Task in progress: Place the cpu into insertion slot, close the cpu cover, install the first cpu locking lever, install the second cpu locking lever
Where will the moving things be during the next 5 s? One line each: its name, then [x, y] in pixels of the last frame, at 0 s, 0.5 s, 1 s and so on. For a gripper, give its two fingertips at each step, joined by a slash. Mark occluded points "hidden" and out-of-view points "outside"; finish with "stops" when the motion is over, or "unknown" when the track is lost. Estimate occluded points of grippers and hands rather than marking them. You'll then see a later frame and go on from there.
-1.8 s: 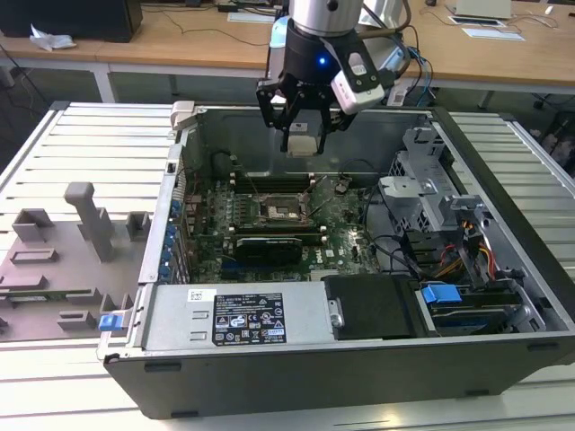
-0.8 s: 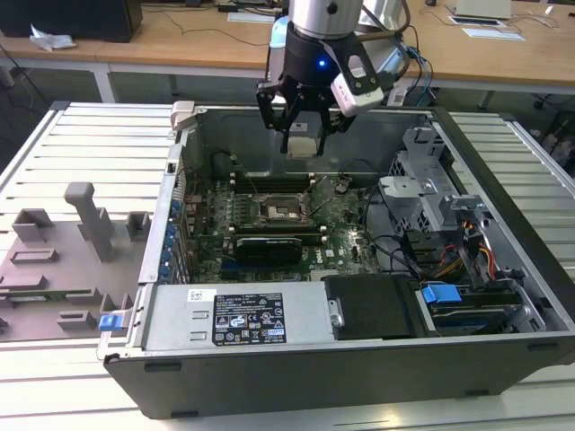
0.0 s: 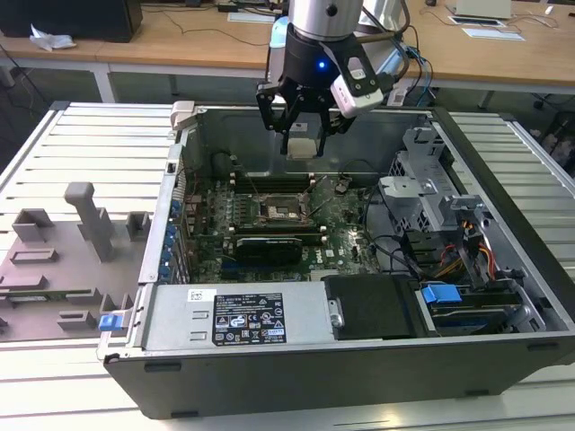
silver CPU chip: [302, 149] [302, 151] [301, 153] [301, 155] [300, 157] [296, 163] [295, 167] [294, 171] [293, 174] [293, 178] [293, 180]
gripper: [316, 155]/[286, 153] [316, 155]/[286, 154] [316, 157]/[286, 155] [315, 158]/[286, 157] [314, 164]/[285, 163] [311, 169]/[282, 168] [308, 173]/[280, 172] [307, 176]/[279, 175] [307, 180]/[279, 179] [306, 184]/[279, 183] [306, 186]/[278, 185]

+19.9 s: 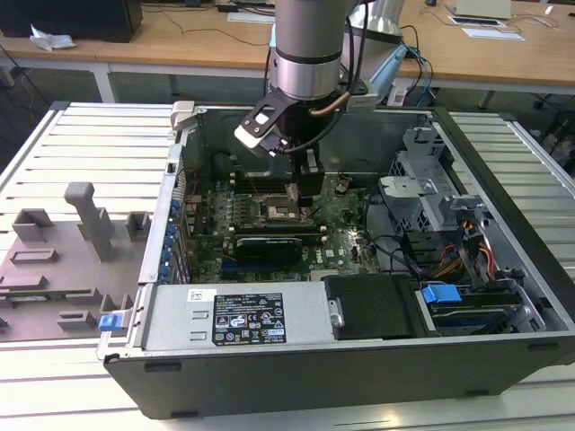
silver CPU chip: [300, 192] [300, 193] [300, 193] [299, 195] [296, 196] [296, 198] [296, 200] [296, 202] stops
gripper: [304, 206]/[299, 187] [304, 206]/[299, 187] [303, 207]/[299, 187] [302, 207]/[298, 188] [299, 209]/[295, 190] [299, 211]/[294, 191] [298, 213]/[294, 194] [298, 215]/[294, 196] stops

